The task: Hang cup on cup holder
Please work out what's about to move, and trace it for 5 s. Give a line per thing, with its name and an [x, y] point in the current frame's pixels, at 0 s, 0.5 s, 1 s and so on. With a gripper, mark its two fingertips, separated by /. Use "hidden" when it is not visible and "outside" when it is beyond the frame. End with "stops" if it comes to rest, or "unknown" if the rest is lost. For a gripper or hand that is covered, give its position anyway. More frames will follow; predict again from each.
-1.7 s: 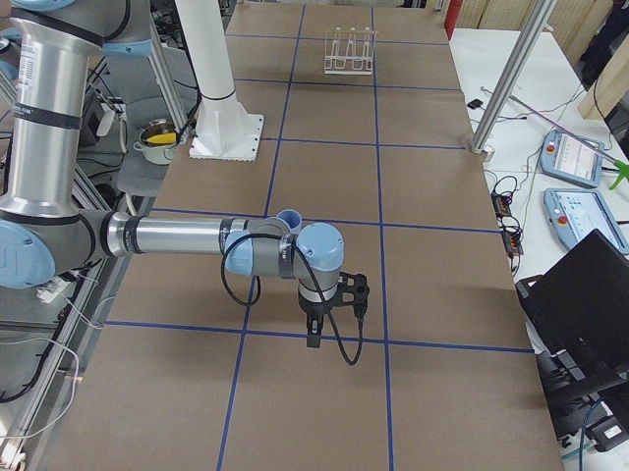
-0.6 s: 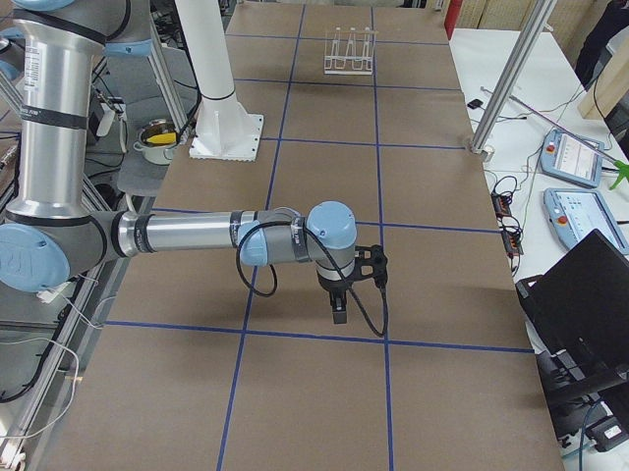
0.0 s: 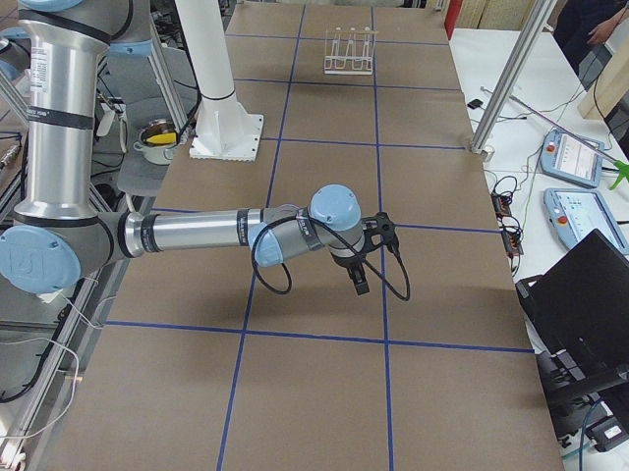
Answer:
light blue cup: hidden [288, 227] [288, 227] [288, 227] [288, 227] [288, 227] [288, 227] [288, 227] [288, 229] [290, 228] [305, 208]
robot's right gripper: [350, 255]/[361, 286] [341, 225]/[349, 253] [316, 209]/[321, 233] [301, 210]/[307, 232] [296, 215]/[302, 234] [293, 216]/[299, 236] [292, 221]/[298, 240] [292, 228]/[298, 246] [291, 236]/[294, 247] [291, 241]/[291, 242] [297, 231]/[297, 233]

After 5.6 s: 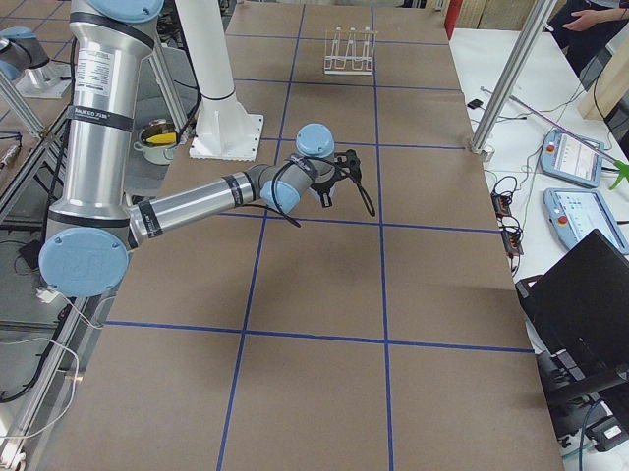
light blue cup: [321, 184] [325, 138] [328, 92] [329, 49] [314, 30] [304, 18] [301, 15] stops
robot's left gripper: outside outside outside [349, 4]/outside [327, 11]/outside [316, 8]/outside [308, 6]/outside [305, 11]/outside stops
robot's right gripper: [324, 196]/[325, 198] [346, 135]/[346, 137] [343, 90]/[343, 92] [334, 62]/[334, 63] [316, 41]/[316, 42] [305, 29]/[305, 31] [301, 26]/[302, 28] [304, 24]/[305, 26] stops

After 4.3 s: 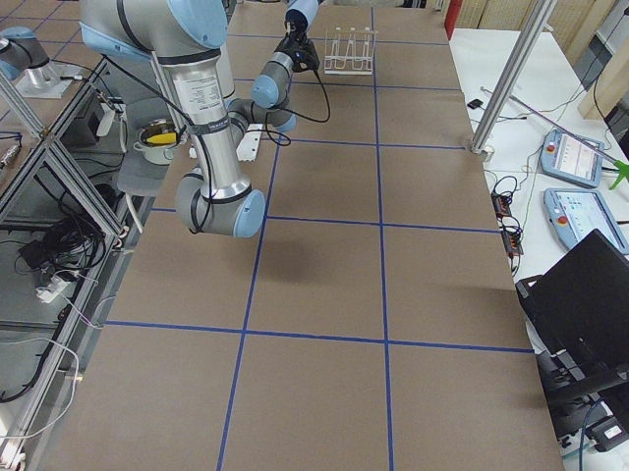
light blue cup: [302, 13] [302, 13] [302, 14] [303, 14] [304, 14] [307, 14] [323, 16] [340, 14] [358, 7] [367, 4] [374, 8]
robot's left gripper: [304, 12]/outside [302, 12]/outside [302, 13]/outside [302, 13]/outside [302, 12]/outside [308, 13]/outside [323, 12]/outside [343, 5]/outside outside outside outside
robot's right gripper: [307, 23]/[308, 24] [308, 24]/[309, 25] [308, 24]/[308, 25] [303, 13]/[308, 27] [300, 23]/[309, 49] [313, 49]/[320, 76] [349, 89]/[351, 119] [377, 142]/[376, 172] [376, 209]/[379, 238] [357, 266]/[365, 296] [340, 287]/[348, 320]

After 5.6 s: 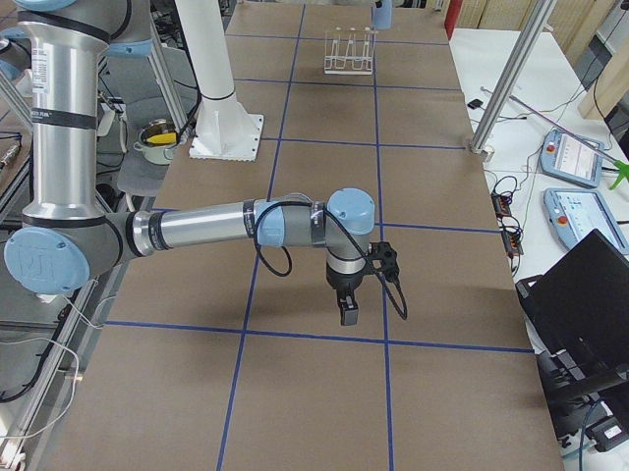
light blue cup: [381, 14] [372, 25] [368, 30] [365, 34] [363, 37] [363, 42] [363, 47] [363, 53] stops
robot's left gripper: outside/[378, 1] [372, 8]/[369, 16] [369, 12]/[366, 20] [368, 14]/[364, 22] [363, 20]/[359, 28] [361, 24]/[358, 33] [361, 25]/[356, 34] [361, 23]/[356, 35] [367, 17]/[361, 29] outside/[366, 1] outside
robot's right gripper: [337, 289]/[345, 322] [336, 290]/[344, 322] [335, 290]/[343, 323] [336, 289]/[343, 322] [335, 290]/[343, 323] [336, 289]/[343, 322] [335, 293]/[341, 327] [334, 297]/[340, 330] [333, 300]/[339, 334] stops

